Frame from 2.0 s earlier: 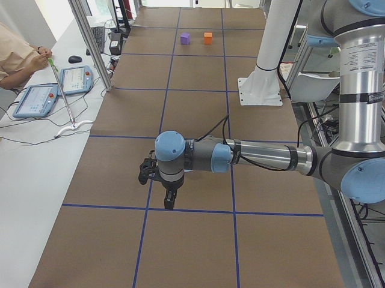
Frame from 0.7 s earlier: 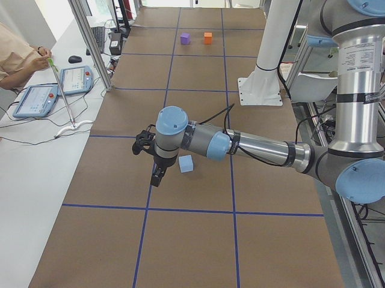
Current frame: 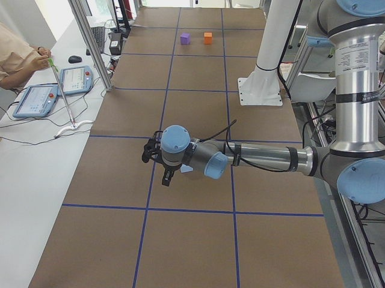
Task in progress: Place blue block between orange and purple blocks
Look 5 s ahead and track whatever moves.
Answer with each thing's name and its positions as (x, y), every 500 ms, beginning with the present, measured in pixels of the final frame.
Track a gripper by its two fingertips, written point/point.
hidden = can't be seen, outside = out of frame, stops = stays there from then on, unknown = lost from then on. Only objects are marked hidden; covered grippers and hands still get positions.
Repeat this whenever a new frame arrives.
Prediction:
light blue block: (186, 164) (186, 164) (186, 164) (186, 164) (186, 164) (184, 152) (181, 129) (184, 105) (188, 90) (189, 88) (189, 87)
robot's left gripper: (167, 181)/(174, 161) (179, 175)/(181, 158) (186, 167)/(185, 152) (186, 169)/(185, 154) (186, 171)/(186, 158) (184, 160)/(184, 151) (178, 135)/(179, 127) (184, 107)/(185, 100) (188, 92)/(189, 86) (188, 90)/(189, 83) (178, 86)/(180, 77)
robot's right gripper: (196, 4)/outside (196, 3)/outside (195, 3)/outside (195, 3)/outside (195, 3)/outside (195, 3)/outside (196, 3)/outside (196, 3)/outside (196, 3)/outside (194, 3)/outside outside

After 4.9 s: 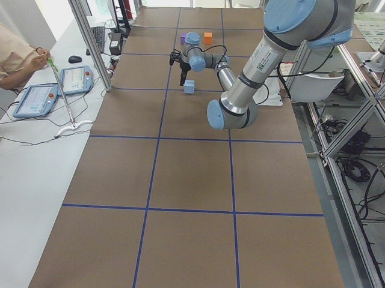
light blue block: (189, 87) (189, 87) (189, 87) (189, 87) (189, 87) (189, 87) (189, 87) (188, 85) (187, 83) (187, 68) (188, 48)
robot's left gripper: (181, 86)/(183, 77) (168, 96)/(172, 86) (164, 117)/(166, 106) (166, 142)/(168, 130) (158, 176)/(165, 160) (159, 201)/(168, 181) (160, 203)/(169, 183) (160, 203)/(169, 183) (160, 204)/(170, 184) (167, 210)/(175, 189) (172, 213)/(178, 192)
robot's right gripper: outside (184, 2)/outside (180, 24)/(177, 21) (184, 49)/(182, 43) (183, 71)/(183, 63) (185, 84)/(185, 75) (188, 90)/(188, 82) (189, 91)/(189, 83) (188, 89)/(188, 83) (182, 67)/(182, 62) (183, 42)/(182, 37)

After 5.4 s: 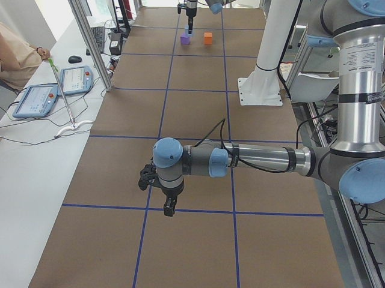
light blue block: (189, 31) (192, 33) (195, 37) stops
robot's right gripper: (189, 34)/(189, 30) (192, 35)/(193, 32) (195, 40)/(196, 37) (197, 41)/(197, 36) (195, 31)/(194, 26) (189, 20)/(188, 14) (190, 8)/(189, 3) (198, 2)/outside (201, 3)/outside stops

